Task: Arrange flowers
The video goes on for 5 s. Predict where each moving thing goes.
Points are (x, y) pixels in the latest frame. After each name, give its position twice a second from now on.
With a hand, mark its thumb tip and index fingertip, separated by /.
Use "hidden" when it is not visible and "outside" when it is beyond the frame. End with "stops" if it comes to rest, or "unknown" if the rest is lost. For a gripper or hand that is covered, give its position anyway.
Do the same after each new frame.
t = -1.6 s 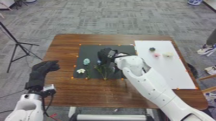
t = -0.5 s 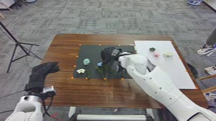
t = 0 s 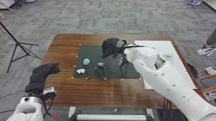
pink flower head: hidden hidden hidden (157, 55) (157, 56) (155, 56) hidden hidden hidden (112, 63) (111, 65)
right hand: (103, 57)/(103, 51) (123, 51)/(124, 45) (143, 49)/(146, 43) (152, 53)/(156, 48) (155, 57)/(157, 53) (153, 57)/(155, 53) (142, 51)/(144, 47) (133, 54)/(134, 49) (123, 59)/(123, 54) (114, 64)/(113, 59) (111, 66)/(110, 61)

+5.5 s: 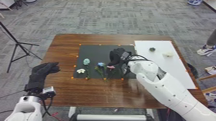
large cream flower head: (168, 54) (168, 54) hidden hidden (168, 54) (168, 55) (166, 53) (146, 42) (121, 55) (118, 55) (124, 55)
right hand: (108, 65)/(110, 59) (110, 58)/(113, 52) (142, 42)/(144, 31) (153, 48)/(157, 40) (164, 55)/(169, 48) (166, 59)/(168, 52) (163, 55)/(166, 50) (144, 46)/(146, 40) (121, 58)/(121, 52) (118, 58)/(117, 52) (125, 58)/(123, 52)

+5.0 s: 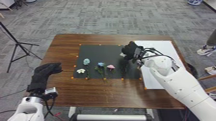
dark blue-green flower head: (152, 49) (152, 49) (152, 49) (152, 49) (152, 49) hidden hidden hidden hidden hidden (134, 62)
right hand: (125, 58)/(123, 52) (125, 62)/(123, 56) (124, 62)/(123, 55) (133, 47)/(132, 37) (144, 49)/(145, 42) (148, 52)/(150, 46) (147, 53)/(148, 48) (148, 45)/(149, 41) (141, 53)/(142, 49) (135, 60)/(137, 56) (132, 64)/(134, 59)

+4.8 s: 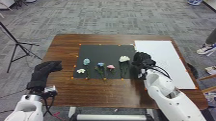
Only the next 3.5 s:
dark blue-green flower head: (134, 62) (133, 63) (131, 64) (130, 64) stops
right hand: (132, 64)/(134, 59) (131, 64)/(134, 59) (129, 64)/(133, 59) (127, 64)/(133, 59) (133, 56)/(136, 50) (139, 49)/(142, 42) (149, 48)/(158, 36) (155, 47)/(168, 33)

